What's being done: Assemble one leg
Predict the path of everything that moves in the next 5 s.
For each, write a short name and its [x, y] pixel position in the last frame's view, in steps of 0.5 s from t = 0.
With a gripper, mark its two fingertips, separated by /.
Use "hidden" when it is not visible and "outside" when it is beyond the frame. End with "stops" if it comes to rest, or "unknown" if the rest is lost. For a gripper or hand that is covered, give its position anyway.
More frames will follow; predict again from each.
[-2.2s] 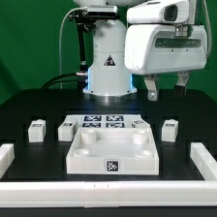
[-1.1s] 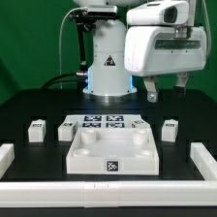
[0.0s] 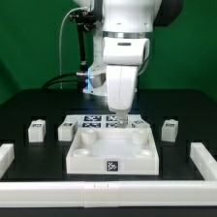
white square tabletop: [113, 152] [113, 152] [113, 152] [112, 153] [112, 154] [140, 163] [158, 167] stops
gripper: [121, 126]/[124, 115] [116, 137]/[116, 126] [107, 143]/[109, 132] [108, 137]/[108, 136] [108, 137]/[108, 136] [129, 145]/[129, 144] [143, 150]/[143, 148] [144, 155]/[141, 144] [144, 157]/[141, 142] [134, 138]/[136, 127] [132, 131]/[140, 121]

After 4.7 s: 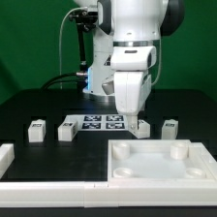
gripper: [134, 130]/[139, 120] [130, 131]/[143, 121] [129, 128]/[159, 124] [148, 125]/[178, 124] [145, 124]/[175, 123] [153, 115]/[183, 115] [155, 122]/[184, 122] [160, 126]/[189, 127] [159, 130]/[188, 130] [167, 130]/[180, 130] [167, 130]/[180, 130]

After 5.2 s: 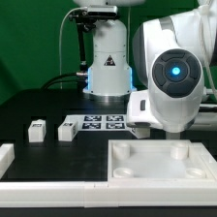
white table leg with tags: [173, 130] [168, 110] [167, 109] [171, 110] [178, 111] [179, 117] [181, 123] [193, 127] [193, 138] [194, 143] [197, 140]
gripper: [167, 130]/[180, 130] [163, 109]/[176, 109] [160, 116]/[174, 116] [164, 99]/[180, 98] [170, 105]/[186, 103] [170, 117]/[187, 114] [173, 120]/[191, 118] [183, 122]/[201, 120] [183, 136]/[201, 134] [182, 140]/[201, 137] [186, 138]/[204, 135]

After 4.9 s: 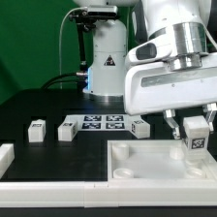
white table leg with tags: [196, 140] [201, 137] [201, 144] [196, 150] [192, 149] stops
gripper: [185, 138]/[203, 135] [191, 131]/[210, 128] [191, 140]/[209, 137] [185, 147]/[204, 144] [182, 147]/[199, 144] [179, 149]/[202, 145] [171, 150]/[210, 145] [171, 150]/[210, 145] [175, 143]/[214, 136] [171, 138]/[211, 132] [176, 141]/[215, 134]

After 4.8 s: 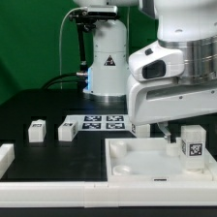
gripper: [175, 141]/[215, 134] [179, 141]/[211, 135] [183, 140]/[202, 137] [188, 138]/[206, 141] [195, 138]/[207, 144] [183, 138]/outside [176, 145]/outside [179, 144]/[210, 139] [186, 143]/[204, 140] [186, 141]/[205, 141] [185, 141]/[200, 144]

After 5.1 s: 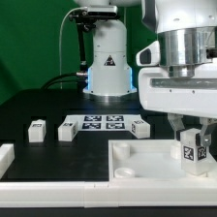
gripper: [186, 141]/[200, 144] [188, 140]/[200, 144] [175, 141]/[215, 143] [173, 144]/[214, 140] [180, 144]/[212, 140] [187, 143]/[205, 141] [184, 142]/[204, 143] [185, 142]/[200, 145] [181, 140]/[205, 147] [179, 143]/outside [181, 143]/outside

